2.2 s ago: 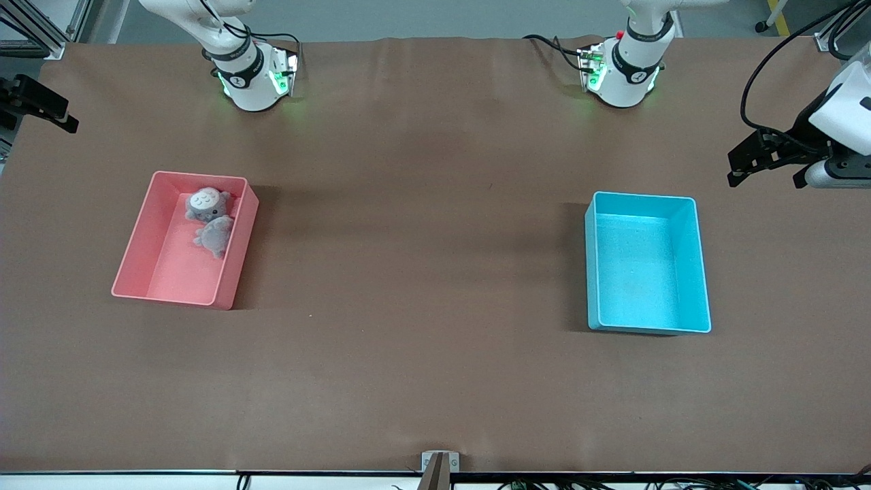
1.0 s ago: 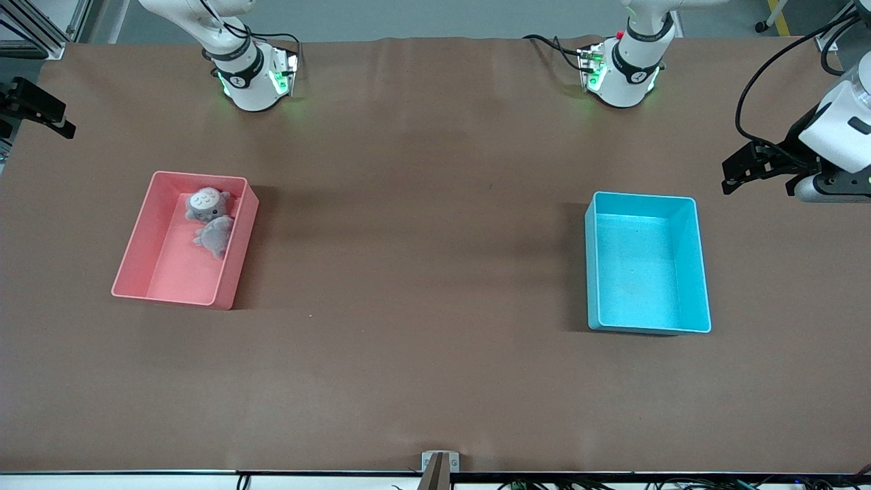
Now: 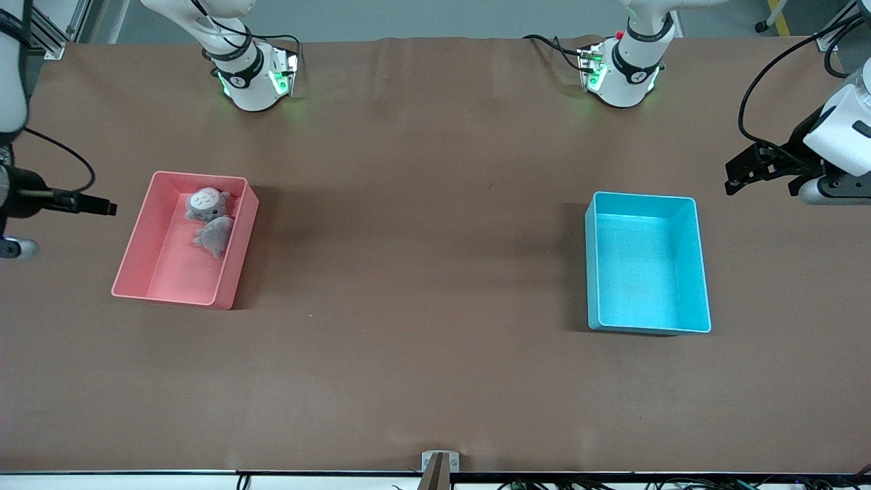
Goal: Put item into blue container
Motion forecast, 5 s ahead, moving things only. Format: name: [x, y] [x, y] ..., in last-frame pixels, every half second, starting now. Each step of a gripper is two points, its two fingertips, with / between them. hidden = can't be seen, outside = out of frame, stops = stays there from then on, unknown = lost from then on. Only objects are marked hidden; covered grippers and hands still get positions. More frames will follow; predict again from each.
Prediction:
grey plush toy with white patch: [207, 204] [207, 204] [207, 204] [207, 204] [207, 204] [193, 209] [202, 219] [280, 228] [368, 244] [430, 260] [430, 261]
robot's left gripper: [730, 191]/[788, 191] [727, 195]/[785, 196] [720, 205]/[775, 206] [711, 218]/[766, 219] [711, 219]/[765, 220] [712, 220]/[766, 221] [696, 229]/[749, 231] [663, 247]/[711, 249] [631, 258]/[675, 256] [590, 264]/[629, 254] [541, 265]/[576, 248]
robot's right gripper: [69, 203]/[114, 209] [134, 210]/[171, 219] [159, 199]/[191, 208] [179, 196]/[208, 206] [192, 196]/[218, 205] [192, 203]/[202, 206] [171, 213]/[181, 218] [268, 220]/[277, 227] [388, 233]/[395, 241] [435, 248]/[440, 257] [432, 245]/[444, 266]

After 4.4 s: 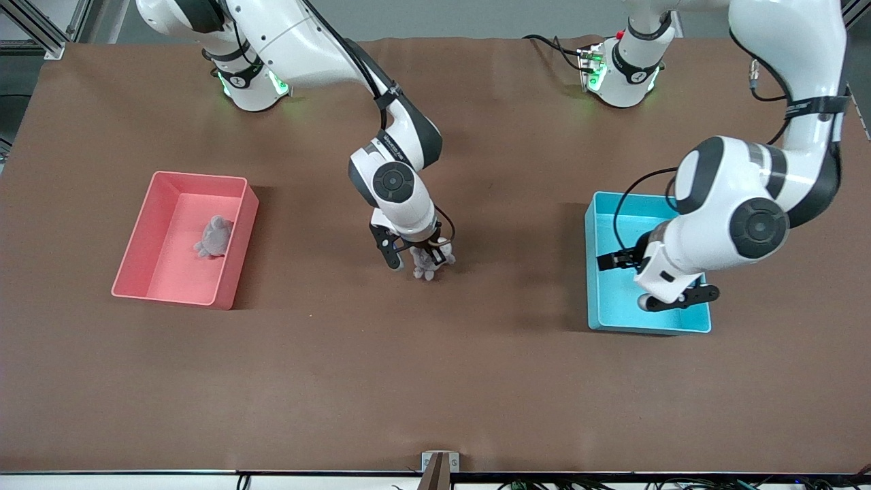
grey plush toy with white patch: [430, 260] [430, 261] [430, 262] [430, 263] [430, 263] [430, 263] [433, 267] [490, 282] [552, 272] [613, 262] [664, 255]
robot's left gripper: [602, 264]/[643, 255] [549, 265]/[584, 249] [495, 266]/[526, 244] [444, 266]/[467, 240] [427, 272]/[445, 243] [423, 272]/[438, 248] [428, 271]/[435, 261] [489, 282]/[496, 275] [607, 278]/[616, 271] [638, 262]/[647, 256] [656, 257]/[672, 248]
robot's right gripper: [433, 247]/[438, 255] [434, 245]/[443, 263] [408, 247]/[426, 278] [300, 247]/[329, 275] [172, 235]/[205, 252] [154, 223]/[184, 238] [183, 225]/[210, 240] [199, 222]/[224, 239] [206, 221]/[230, 238] [216, 225]/[228, 234] [195, 226]/[201, 230]

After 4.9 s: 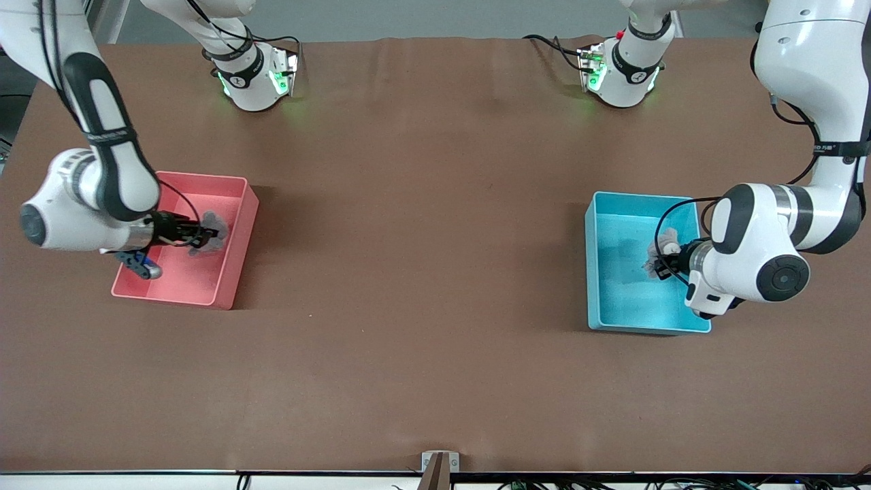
grey plush toy with white patch: [664, 255] hidden hidden hidden hidden hidden [645, 248] stops
plain grey plush toy: [208, 233] [277, 238] [346, 243] [414, 248] [411, 252] [408, 257] [406, 261] [404, 264] [402, 266] [401, 267] [469, 274]
robot's left gripper: [661, 257]/[674, 250] [635, 261]/[667, 241] [622, 268]/[656, 246] [588, 277]/[622, 252] [529, 277]/[558, 250] [491, 281]/[515, 252] [454, 282]/[474, 251] [415, 281]/[431, 251] [399, 274]/[416, 246] [404, 273]/[412, 259] [433, 287]/[439, 280]
robot's right gripper: [207, 227]/[214, 231] [190, 225]/[196, 230] [339, 228]/[344, 234] [424, 239]/[427, 245] [424, 249]/[427, 255] [414, 249]/[425, 267] [374, 254]/[398, 283] [255, 252]/[294, 271] [134, 246]/[180, 254] [70, 233]/[117, 238] [58, 233]/[106, 238]

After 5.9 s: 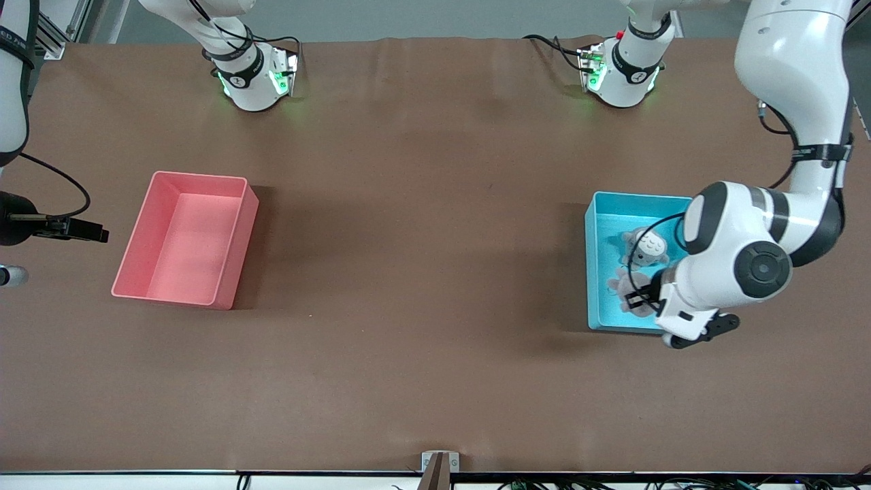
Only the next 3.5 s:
plain grey plush toy: [633, 290] [638, 299] [643, 308] stops
robot's left gripper: [633, 297]/[643, 293] [652, 302]/[664, 298] [662, 308]/[702, 296] [708, 267]/[760, 259] [737, 199]/[799, 196] [737, 160]/[795, 158] [727, 150]/[785, 149] [732, 151]/[791, 150]
robot's right gripper: [55, 232]/[104, 237] [56, 232]/[105, 236] [58, 233]/[107, 237] [41, 205]/[92, 209] [22, 158]/[75, 161] [20, 141]/[74, 142] [10, 132]/[66, 133] [2, 130]/[59, 131]

